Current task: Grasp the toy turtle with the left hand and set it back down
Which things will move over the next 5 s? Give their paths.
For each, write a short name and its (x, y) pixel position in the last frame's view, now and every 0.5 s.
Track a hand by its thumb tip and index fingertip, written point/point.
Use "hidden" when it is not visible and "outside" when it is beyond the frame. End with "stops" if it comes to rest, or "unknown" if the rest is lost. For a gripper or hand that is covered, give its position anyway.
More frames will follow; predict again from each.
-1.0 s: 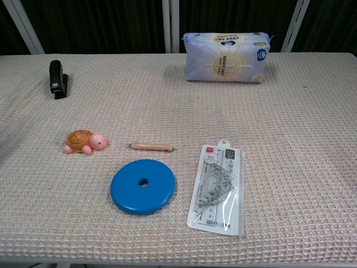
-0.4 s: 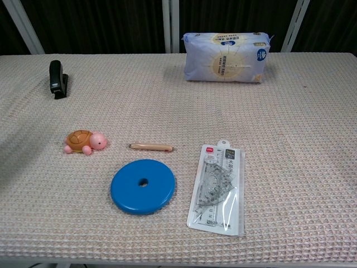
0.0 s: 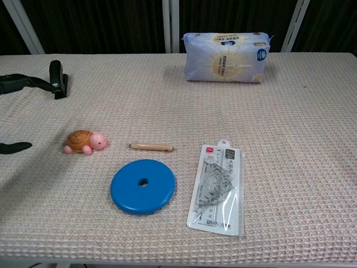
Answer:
pink toy turtle with brown shell: (85, 142) (85, 142) (86, 141) (84, 139) (80, 139) (80, 139) (78, 140) (73, 140) (75, 139) (72, 139) (77, 137)
left robot hand: (31, 145)/(56, 91) (72, 154)/(90, 119) (76, 143)/(86, 127) (81, 138)/(84, 131) (78, 140)/(80, 132) (70, 147)/(79, 119) (78, 145)/(76, 132) (76, 144)/(70, 133) (73, 145)/(73, 128) (74, 144)/(63, 133) (72, 141)/(61, 135)

